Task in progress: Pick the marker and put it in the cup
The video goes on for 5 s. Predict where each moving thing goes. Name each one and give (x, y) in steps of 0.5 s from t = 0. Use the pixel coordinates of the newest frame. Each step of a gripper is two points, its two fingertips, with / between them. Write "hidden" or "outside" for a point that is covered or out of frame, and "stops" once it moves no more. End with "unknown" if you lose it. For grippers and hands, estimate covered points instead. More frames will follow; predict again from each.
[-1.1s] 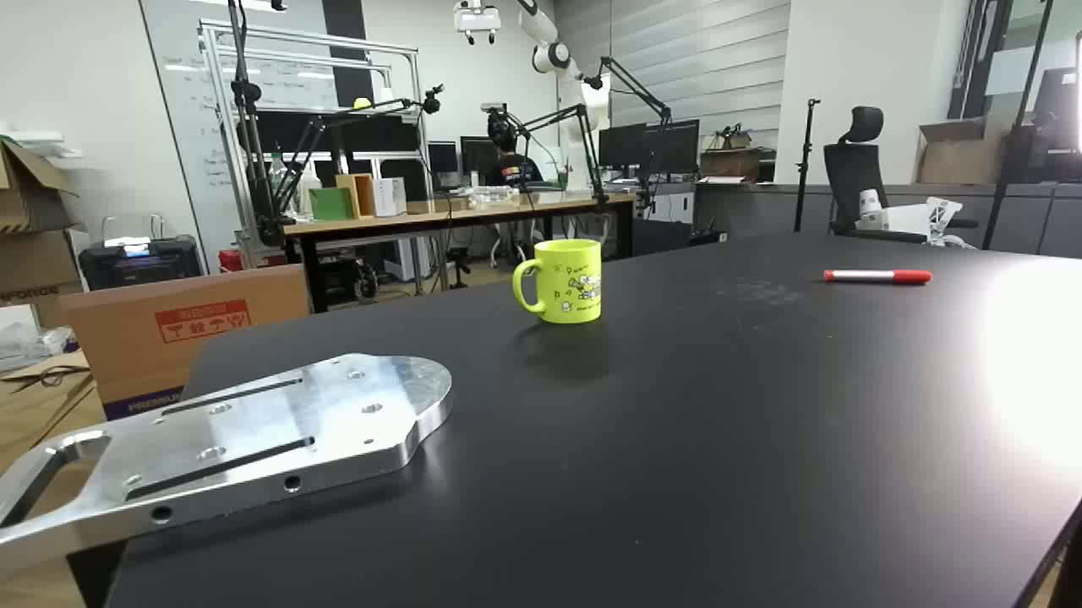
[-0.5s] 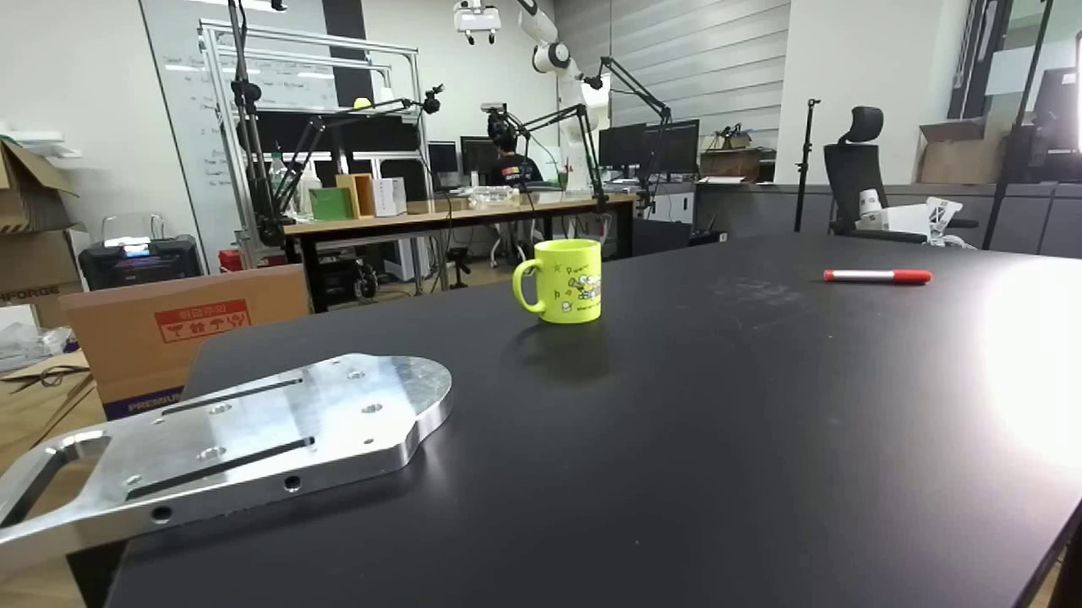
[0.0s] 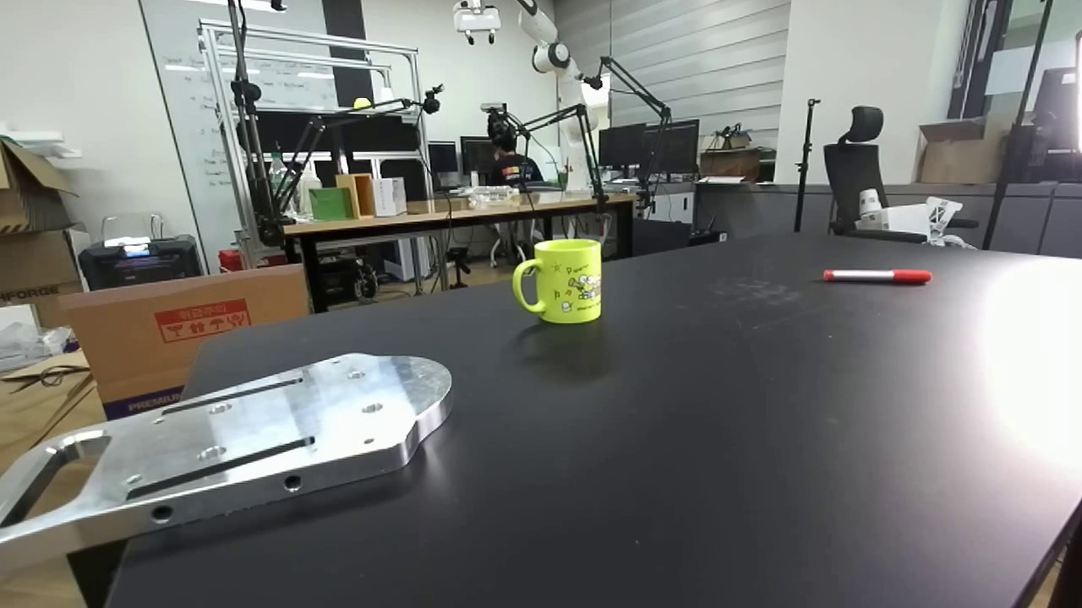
red-capped white marker: (877, 275) (877, 275) (877, 275) (877, 275) (877, 275) (877, 275) (877, 275) (877, 275) (877, 275) (870, 272) (834, 255)
gripper: outside (1023, 80)/(1041, 74) (970, 89)/(1002, 74) (962, 97)/(994, 83) (935, 106)/(957, 107) (910, 155)/(924, 165) (898, 207)/(911, 218) (888, 238)/(906, 250) (888, 265)/(911, 278) (884, 277)/(894, 283) (853, 266)/(858, 269)

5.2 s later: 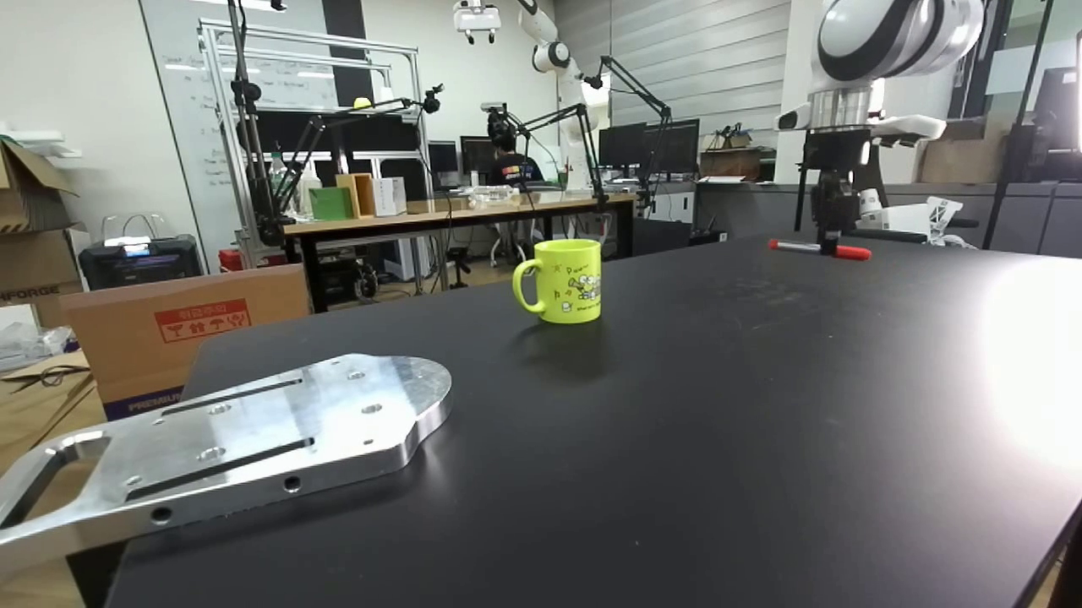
red-capped white marker: (820, 248) (759, 181) (707, 123) (707, 123) (672, 121) (612, 123) (568, 133) (567, 135) (557, 160) (543, 196) (540, 221)
gripper: (822, 251)/(826, 254) (730, 186)/(733, 184) (710, 134)/(715, 127) (710, 137)/(715, 130) (680, 132)/(686, 126) (613, 135)/(619, 130) (573, 147)/(578, 144) (572, 148)/(577, 145) (565, 168)/(570, 166) (545, 207)/(549, 207) (540, 232)/(544, 232)

